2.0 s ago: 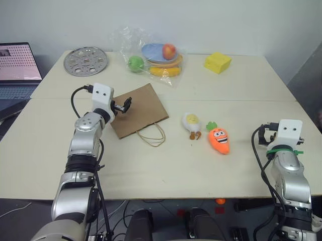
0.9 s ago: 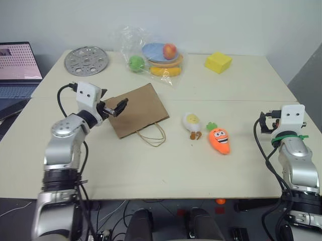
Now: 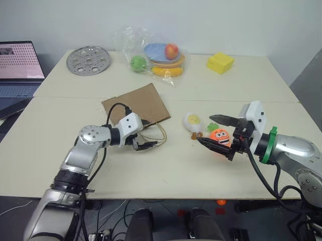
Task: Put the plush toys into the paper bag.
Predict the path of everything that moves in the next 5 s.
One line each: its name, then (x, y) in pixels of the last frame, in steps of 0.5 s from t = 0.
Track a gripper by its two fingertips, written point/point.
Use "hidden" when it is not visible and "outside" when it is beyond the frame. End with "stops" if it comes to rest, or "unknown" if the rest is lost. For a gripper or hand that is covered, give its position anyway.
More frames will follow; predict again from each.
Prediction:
brown paper bag: (135, 110) (135, 110) (136, 110) (140, 108) (137, 109) (137, 104) (136, 102) (135, 103) (138, 104) stops
orange carrot plush toy: (218, 139) (218, 139) (218, 139) (218, 139) (218, 139) (218, 139) (218, 139) (218, 138) (216, 138) (216, 138) (208, 123)
left gripper: (150, 123)/(158, 143) (155, 127)/(158, 136) (155, 123)/(155, 124) (152, 98)/(153, 100) (154, 88)/(155, 90) (141, 55)/(142, 57) (136, 48)/(138, 50) (143, 71)/(144, 73) (148, 76)/(149, 78) (152, 81)/(153, 83) (152, 81)/(153, 83)
right gripper: (197, 139)/(209, 117) (197, 139)/(210, 119) (192, 135)/(205, 118) (167, 125)/(173, 118) (147, 116)/(151, 111) (148, 121)/(153, 115) (147, 118)/(152, 112) (150, 115)/(156, 109) (183, 135)/(197, 127) (208, 150)/(227, 141) (205, 133)/(218, 126)

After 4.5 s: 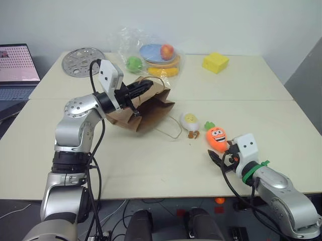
orange carrot plush toy: (216, 138) (208, 123) (200, 108) (156, 110) (144, 110) (147, 112) (149, 114) (149, 114) (149, 114) (148, 113) (147, 112)
fried egg plush toy: (190, 125) (190, 125) (190, 125) hidden (191, 125) (191, 125) (191, 125) (191, 122) (174, 117) (156, 107) (154, 105)
left gripper: (152, 81)/(153, 83) (152, 81)/(153, 83) (152, 81)/(153, 83) (157, 81)/(158, 83) (162, 82)/(163, 84) (163, 84)/(164, 86) (162, 85)/(163, 87) (160, 85)/(161, 87) (159, 85)/(160, 87) (160, 84)/(162, 86) (162, 84)/(163, 86)
right gripper: (208, 150)/(227, 141) (205, 133)/(218, 126) (203, 116)/(209, 111) (161, 116)/(167, 109) (142, 112)/(149, 106) (145, 120)/(161, 104) (186, 129)/(202, 117) (192, 128)/(196, 124) (179, 124)/(183, 121) (156, 111)/(160, 107) (151, 109)/(160, 102)

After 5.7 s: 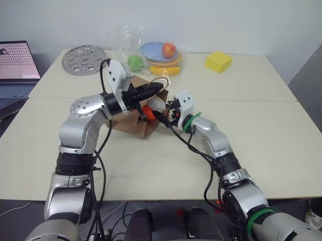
brown paper bag: (137, 106) (137, 106) (138, 106) (144, 107) (159, 110) (174, 112) (177, 113) (177, 113) (177, 113) (178, 113) (186, 117)
orange carrot plush toy: (146, 111) (146, 111) (148, 111) (153, 112) (163, 113) (173, 115) hidden hidden hidden hidden hidden
fried egg plush toy: (157, 105) (157, 106) (158, 105) (163, 105) (173, 104) (183, 103) (184, 102) (184, 102) (185, 101) (187, 101) (197, 106)
left gripper: (163, 84)/(164, 86) (163, 84)/(164, 86) (163, 83)/(164, 85) (163, 81)/(164, 83) (164, 79)/(165, 82) (165, 78)/(166, 80) (144, 85)/(154, 97) (136, 98)/(151, 115) (147, 106)/(164, 121) (154, 113)/(167, 123) (166, 119)/(168, 122)
right gripper: (152, 111)/(168, 101) (162, 131)/(174, 117) (167, 133)/(174, 125) (172, 127)/(174, 124) (175, 117)/(176, 111) (179, 107)/(179, 99) (179, 106)/(190, 87) (188, 117)/(202, 91) (194, 137)/(204, 114) (188, 139)/(200, 115) (189, 139)/(200, 113)

